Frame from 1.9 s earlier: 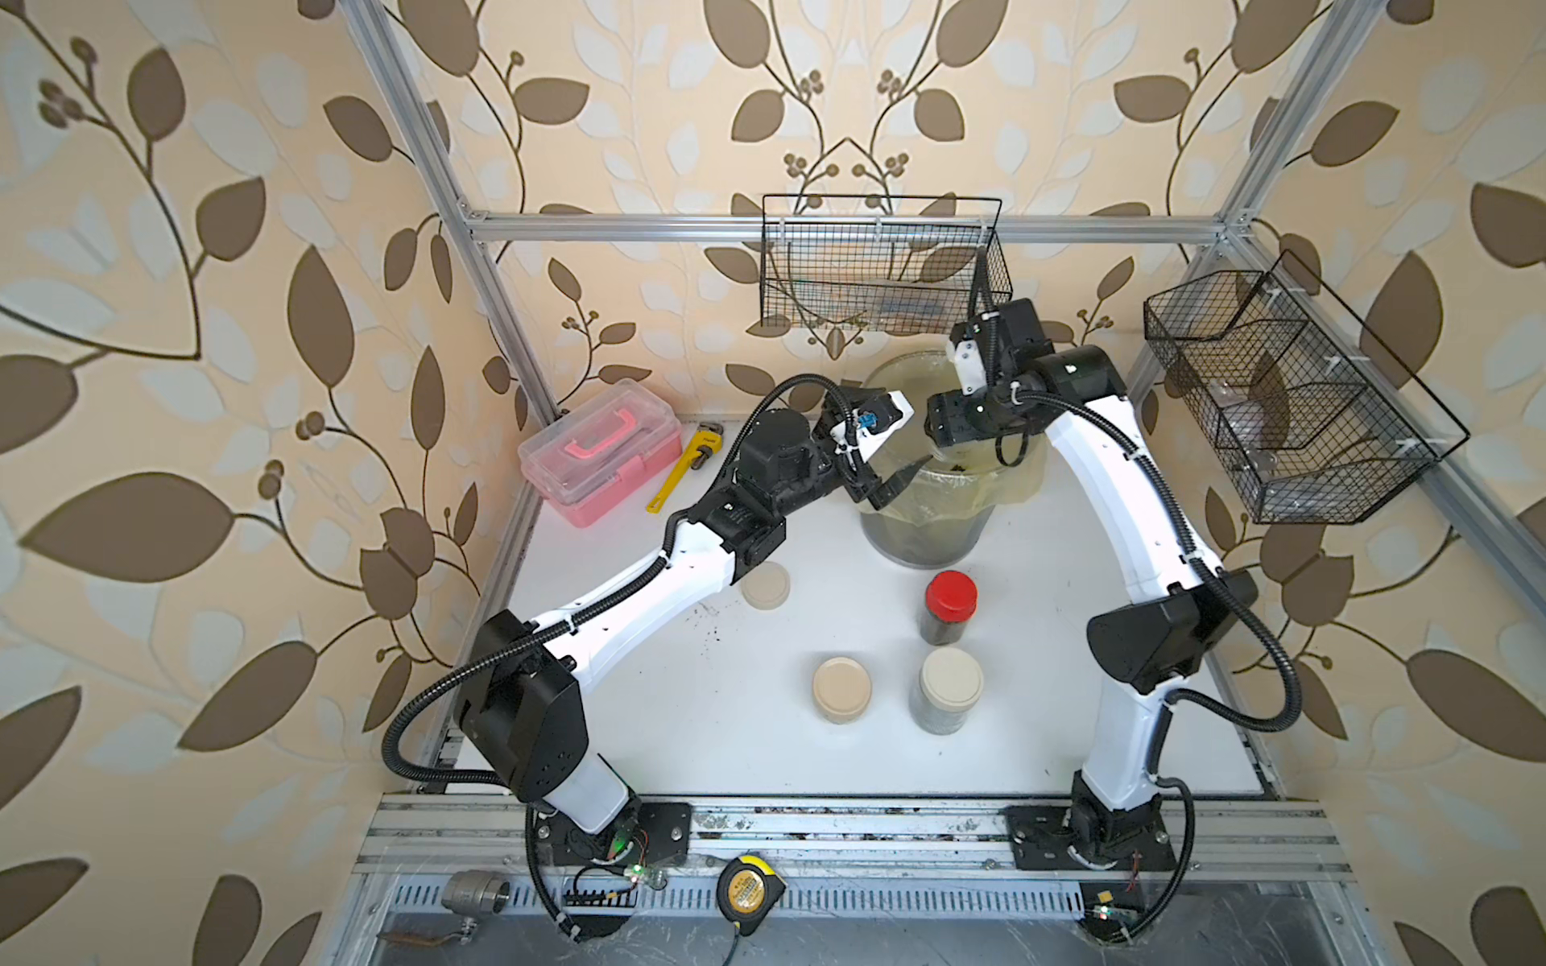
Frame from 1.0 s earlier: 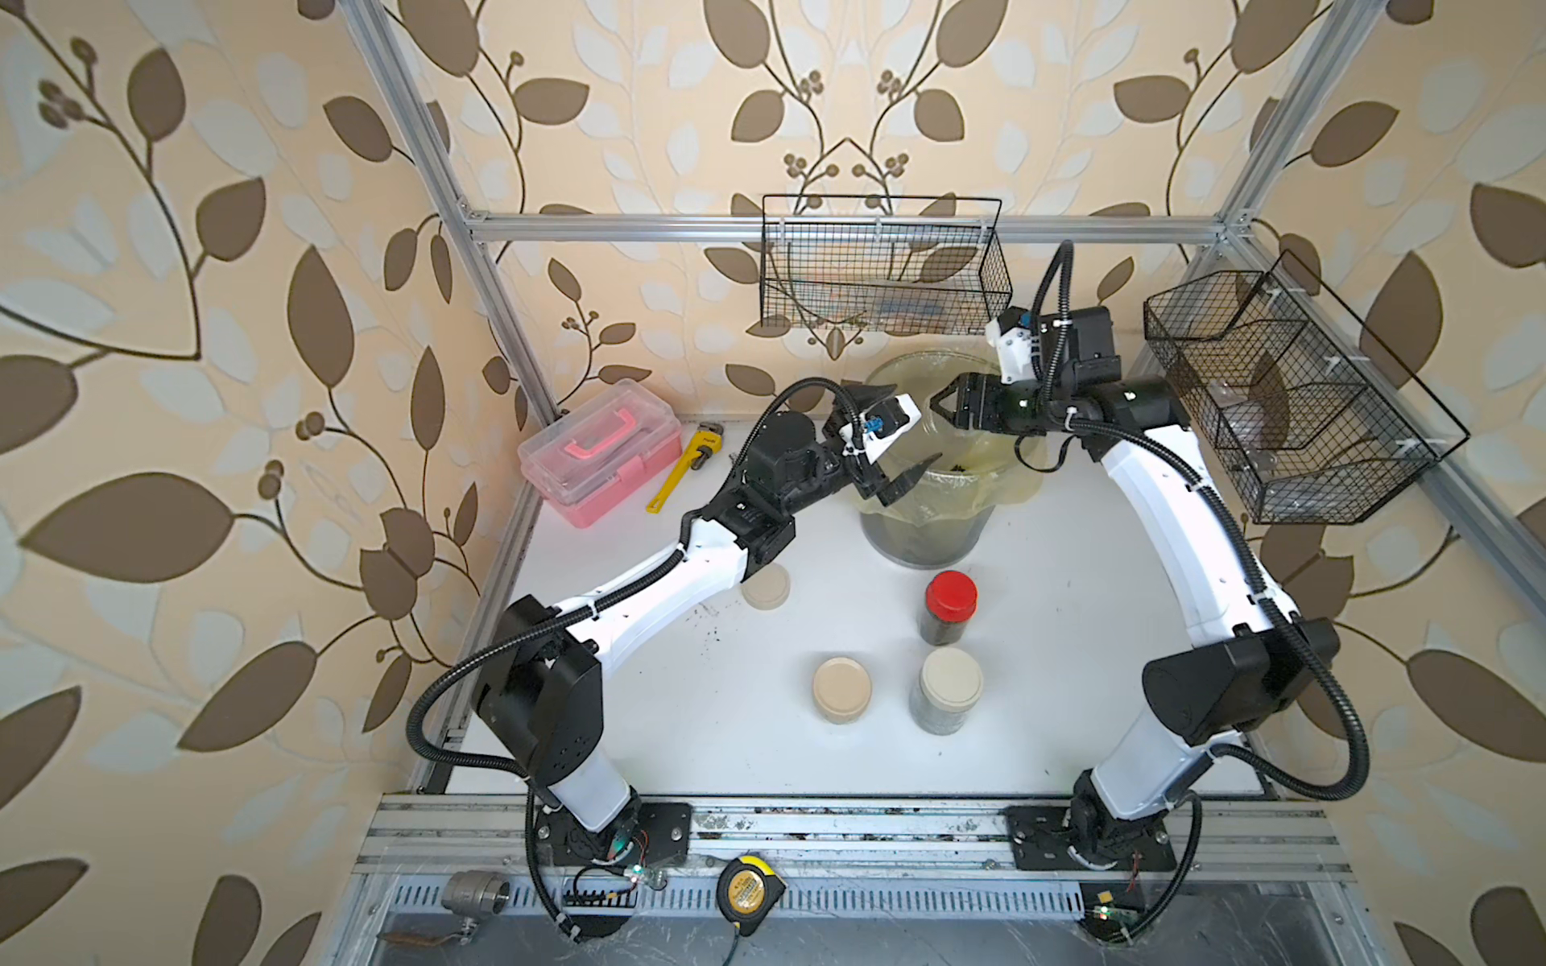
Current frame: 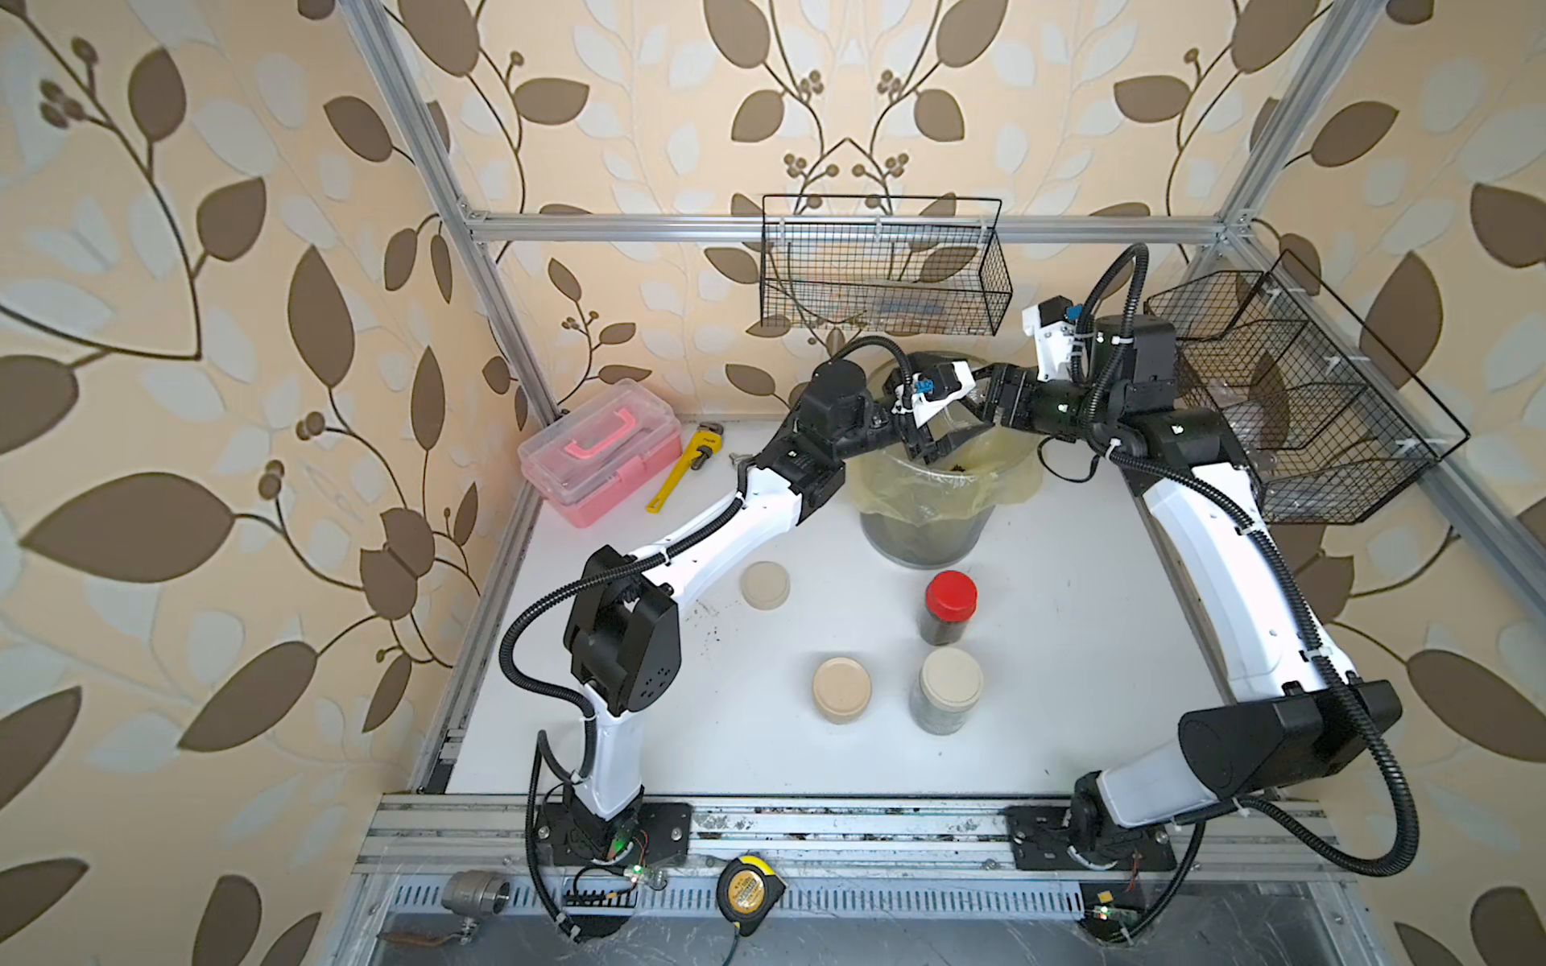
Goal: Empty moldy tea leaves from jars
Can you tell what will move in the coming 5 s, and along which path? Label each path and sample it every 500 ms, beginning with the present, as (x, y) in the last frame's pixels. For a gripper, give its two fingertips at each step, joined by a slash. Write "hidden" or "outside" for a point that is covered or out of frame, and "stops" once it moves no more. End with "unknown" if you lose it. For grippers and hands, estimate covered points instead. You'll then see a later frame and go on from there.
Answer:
clear glass jar: (966, 398) (961, 401) (959, 415) (940, 427) (938, 429) (936, 431) (934, 434) (932, 440) (886, 403) hidden (709, 550)
robot's left gripper: (962, 361)/(986, 418) (946, 361)/(987, 414) (908, 402)/(943, 462) (920, 383)/(950, 453) (951, 371)/(973, 450) (961, 364)/(981, 445) (965, 377)/(979, 447) (956, 390)/(974, 452) (867, 387)/(914, 419) (706, 464)/(763, 469) (683, 569)/(732, 579)
robot's right gripper: (952, 385)/(988, 394) (945, 384)/(988, 390) (945, 409)/(999, 402) (985, 391)/(1021, 400) (967, 395)/(988, 399) (954, 399)/(972, 400) (947, 401)/(963, 404) (957, 400)/(983, 405) (984, 397)/(1019, 391) (915, 444)/(963, 424) (891, 472)/(938, 446)

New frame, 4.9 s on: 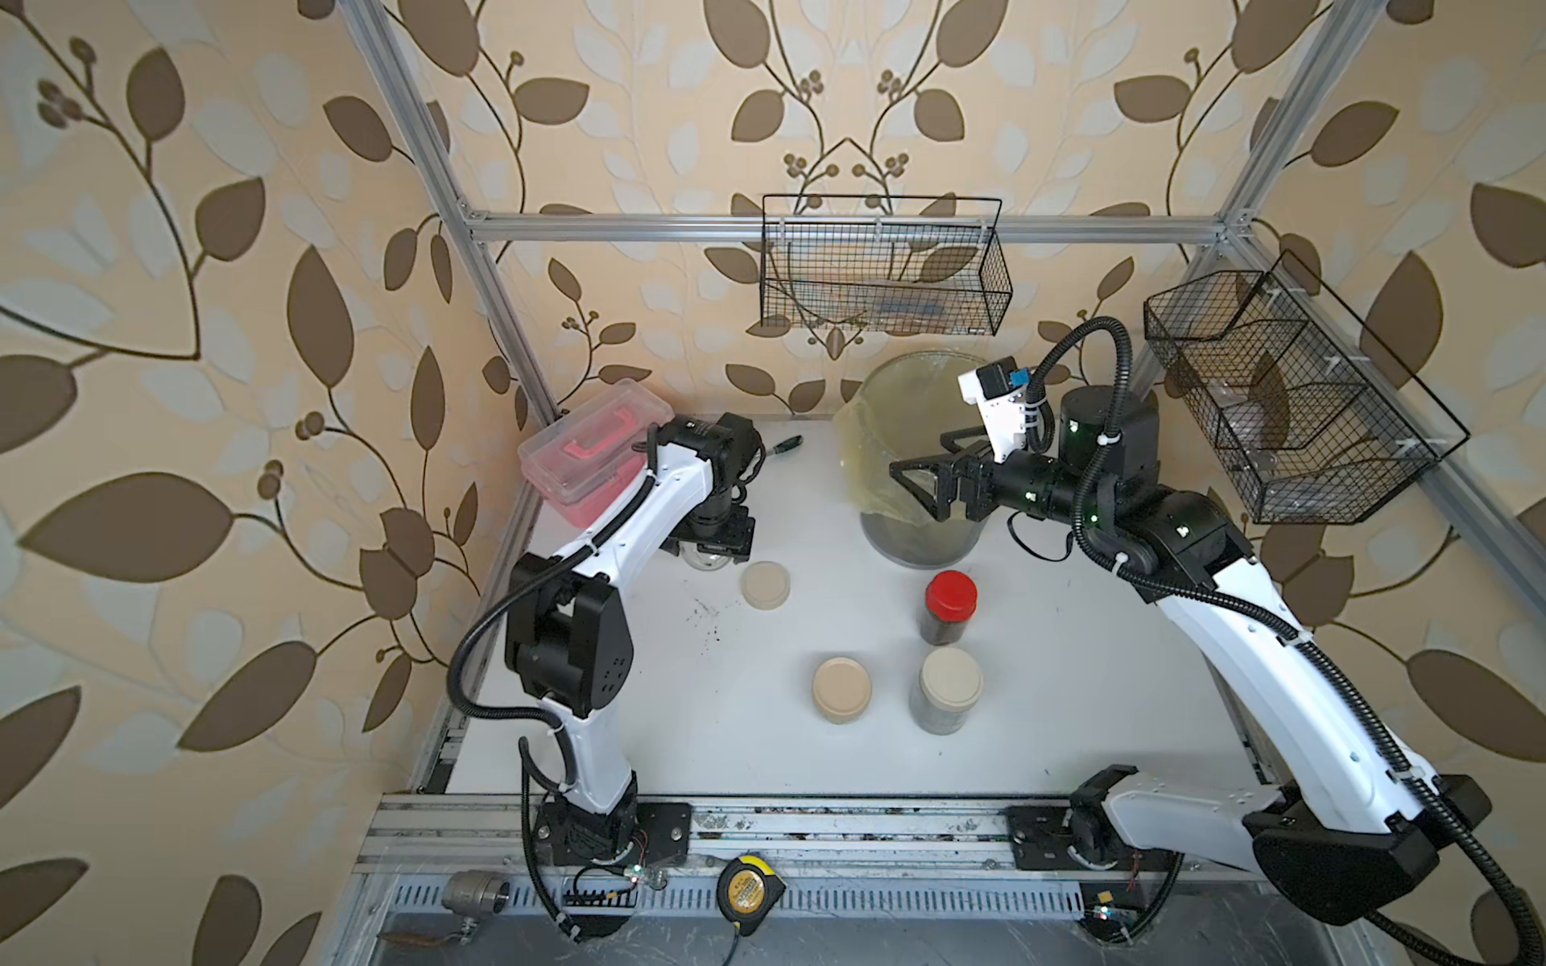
clear glass jar: (710, 543) (705, 575) (703, 575) (703, 575) hidden (703, 575) stops
robot's left gripper: (682, 554)/(734, 562) (677, 589)/(725, 599) (676, 589)/(732, 597) (673, 553)/(734, 556) (780, 586)/(839, 622) (816, 639)/(863, 688) (825, 654)/(868, 706) (831, 651)/(873, 705) (829, 663)/(870, 718) (821, 670)/(855, 716) (803, 643)/(847, 678)
robot's right gripper: (892, 468)/(941, 441) (894, 485)/(941, 457) (894, 485)/(941, 457) (908, 488)/(961, 466) (953, 490)/(1010, 482) (953, 496)/(1010, 491) (952, 496)/(1009, 491) (950, 498)/(1007, 493) (950, 498)/(1007, 494) (950, 498)/(1007, 494) (954, 515)/(1011, 500)

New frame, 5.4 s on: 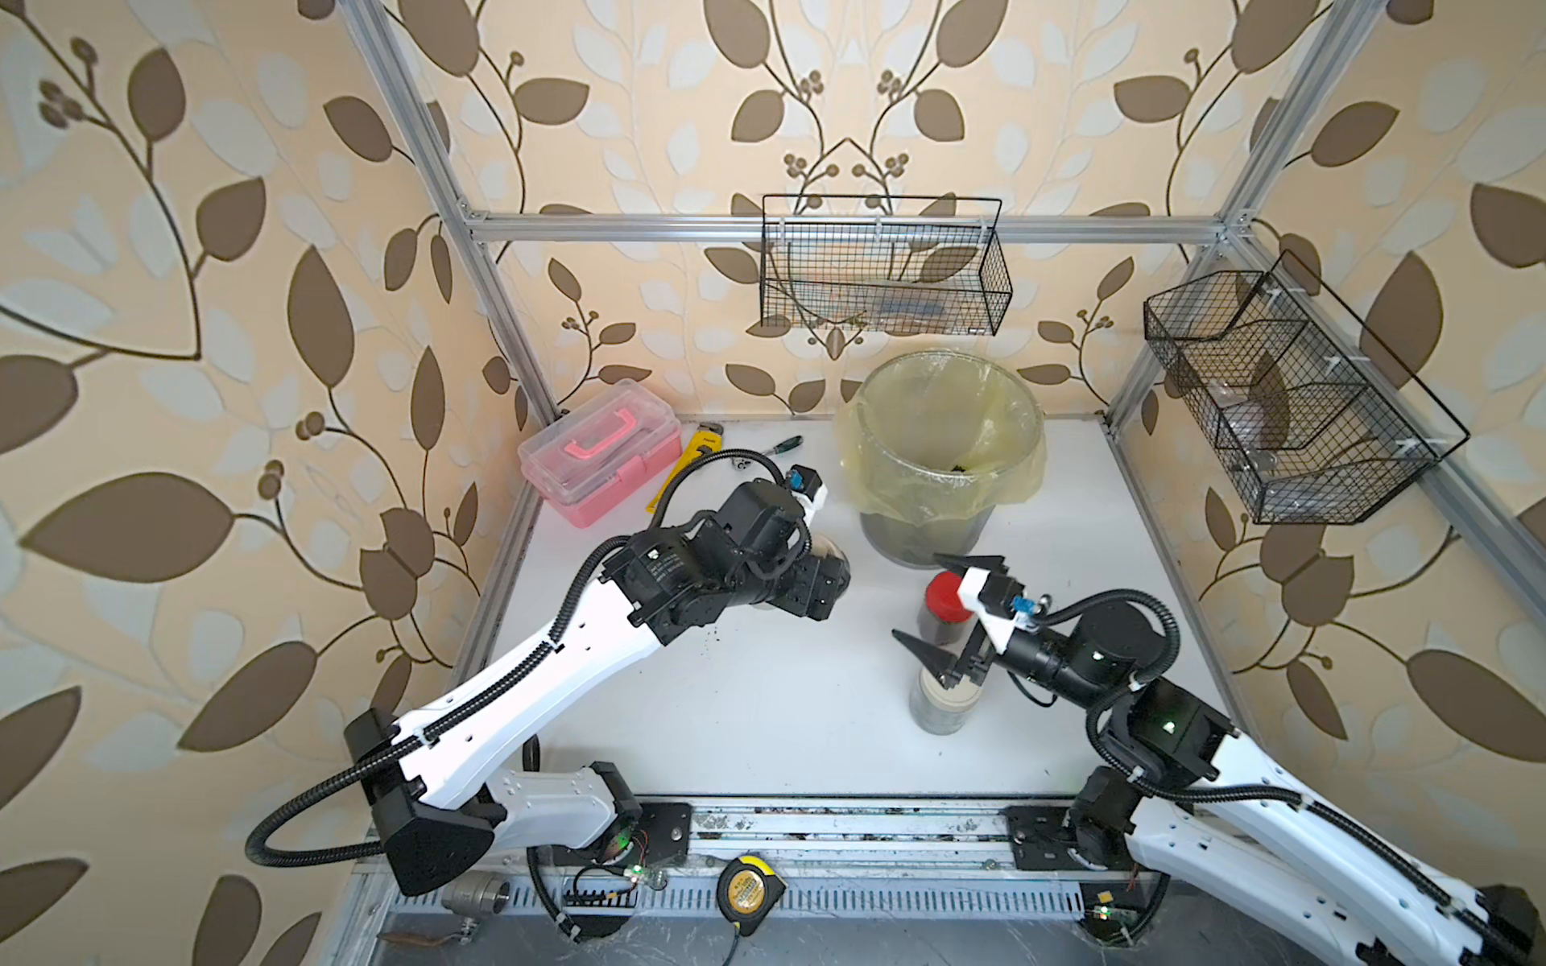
glass tea jar with beige lid: (821, 577) (836, 579) (859, 585) (878, 558) (887, 558) (889, 560) (889, 558) (884, 542) (892, 530) stops
beige jar lid: (816, 563) (829, 563) (845, 566) (861, 540) (867, 545) (867, 548) (869, 546) (866, 526) (875, 512) (888, 507) (885, 520)
robot's left gripper: (788, 558)/(844, 581) (800, 562)/(855, 584) (825, 564)/(878, 581) (824, 543)/(884, 572) (819, 514)/(864, 573) (844, 514)/(878, 565) (854, 522)/(881, 560) (841, 508)/(885, 521) (830, 484)/(888, 490) (837, 489)/(865, 558) (862, 494)/(881, 563)
robot's right gripper: (893, 631)/(931, 559) (835, 634)/(864, 556) (827, 607)/(849, 547) (846, 574)/(871, 519) (855, 580)/(877, 523) (852, 584)/(872, 524) (851, 583)/(870, 523) (845, 557)/(876, 502) (844, 541)/(879, 489) (872, 544)/(908, 488) (868, 560)/(898, 500)

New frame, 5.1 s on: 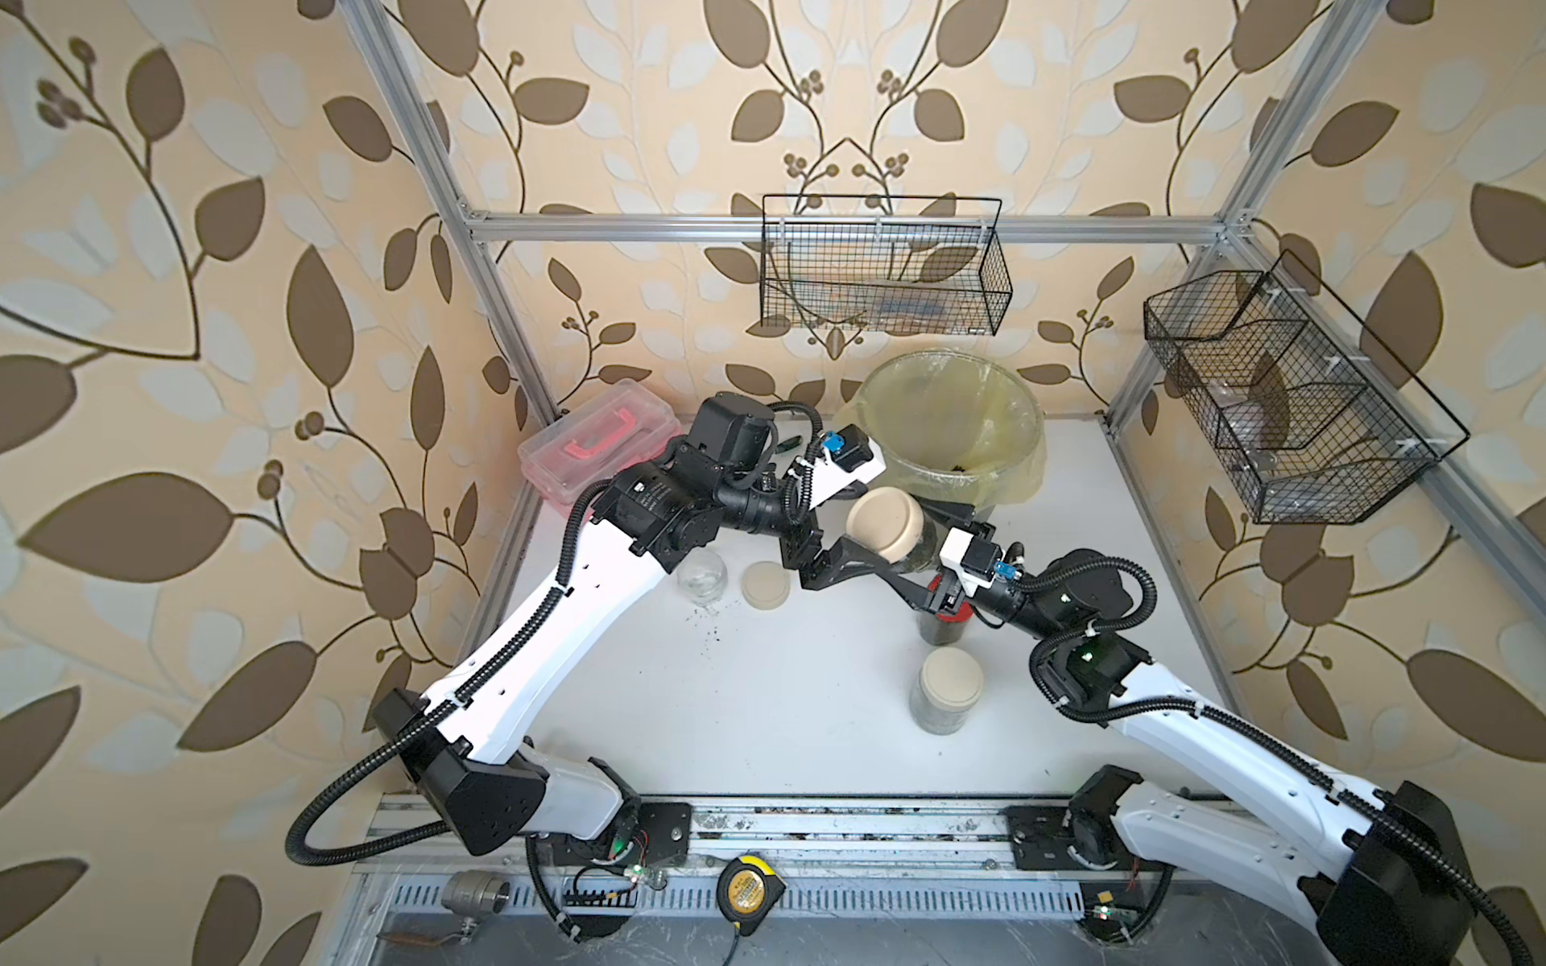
glass tea jar with beige lid: (901, 536) (901, 535) (900, 523) (911, 517) (922, 510) (963, 498) (955, 502) (951, 504) stops
beige jar lid: (884, 522) (884, 522) (879, 505) (841, 490) (802, 474) (793, 579) (783, 643) stops
robot's left gripper: (865, 494)/(884, 563) (875, 505)/(890, 560) (862, 498)/(899, 527) (828, 461)/(878, 463) (777, 476)/(832, 481) (760, 581)/(813, 590) (752, 646)/(803, 652) (749, 649)/(807, 654) (778, 547)/(840, 551) (880, 475)/(933, 493) (923, 484)/(971, 505)
robot's right gripper: (868, 561)/(898, 500) (865, 564)/(894, 503) (862, 543)/(899, 490) (858, 536)/(896, 487) (883, 522)/(929, 476) (929, 501)/(983, 463) (920, 504)/(971, 467) (918, 507)/(969, 470) (914, 508)/(964, 471) (911, 510)/(960, 473) (904, 519)/(949, 477)

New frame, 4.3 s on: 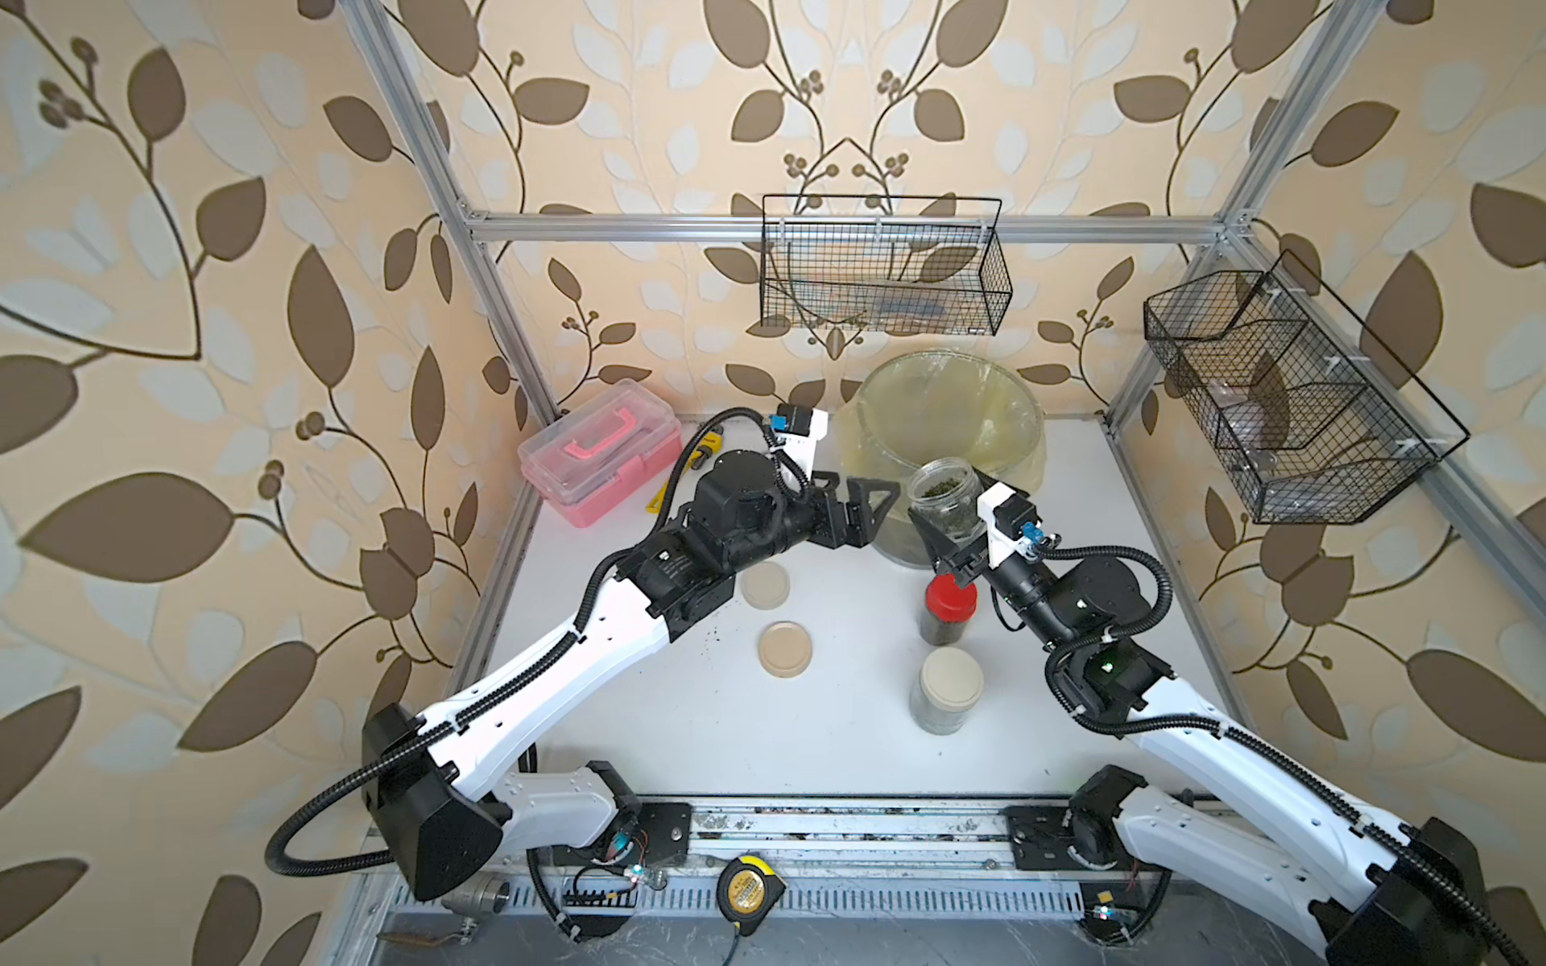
glass tea jar with beige lid: (947, 505) (944, 508) (940, 510) (941, 513) (942, 517) (949, 509) (960, 471) (959, 427) (946, 412) (943, 411) (952, 399)
robot's left gripper: (841, 479)/(898, 490) (914, 481)/(963, 502) (933, 488)/(972, 505) (923, 492)/(965, 501) (923, 492)/(965, 499) (917, 479)/(969, 494) (834, 441)/(894, 486) (820, 500)/(868, 552) stops
robot's right gripper: (913, 509)/(962, 472) (906, 516)/(953, 476) (902, 519)/(947, 477) (903, 525)/(955, 476) (895, 521)/(939, 476) (897, 523)/(938, 479) (935, 461)/(977, 429) (927, 427)/(964, 415) (919, 405)/(958, 409) (917, 409)/(960, 413) (935, 395)/(982, 395)

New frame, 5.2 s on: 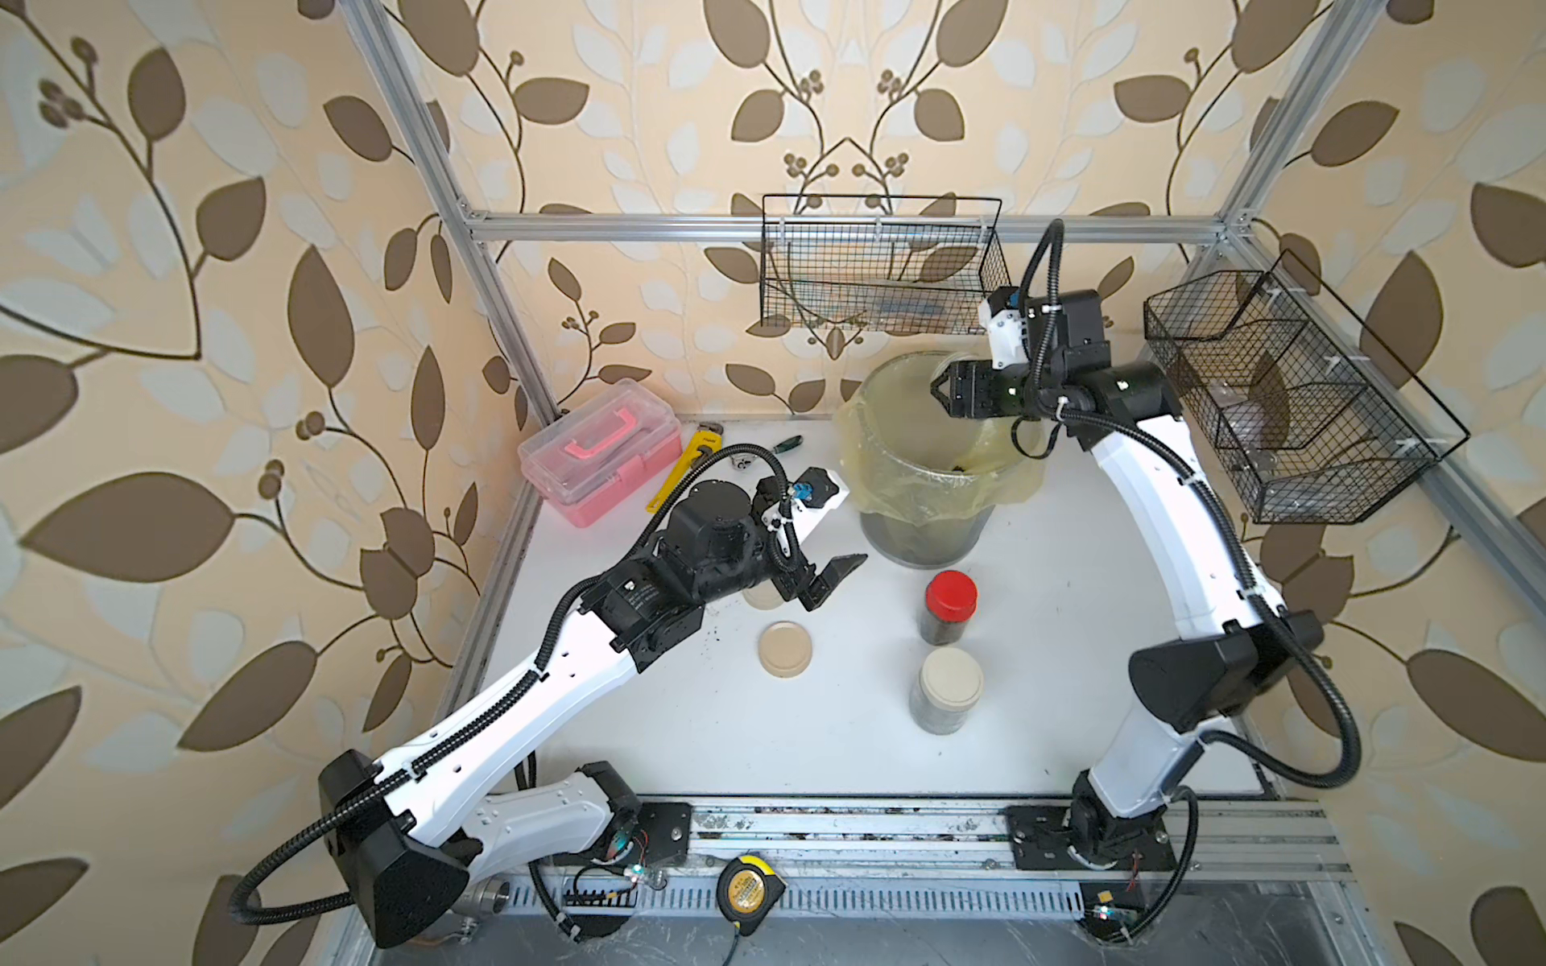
glass tea jar with beige lid: (959, 391) (937, 415) (963, 401) (942, 416) (946, 420) (966, 408) stops
robot's left gripper: (818, 496)/(863, 557) (820, 496)/(865, 558) (818, 497)/(862, 560) (813, 498)/(858, 561) (816, 488)/(859, 556) (904, 399)/(929, 471) (937, 376)/(945, 448) (972, 362)/(973, 435) (967, 351)/(977, 420) (962, 346)/(986, 408) (955, 361)/(979, 427)
robot's right gripper: (936, 387)/(985, 385) (917, 420)/(966, 411) (941, 402)/(994, 394) (924, 407)/(974, 400) (926, 426)/(975, 417) (950, 408)/(1001, 406) (951, 403)/(995, 407) (935, 398)/(972, 402) (939, 389)/(975, 394) (942, 379)/(977, 387) (951, 391)/(992, 398)

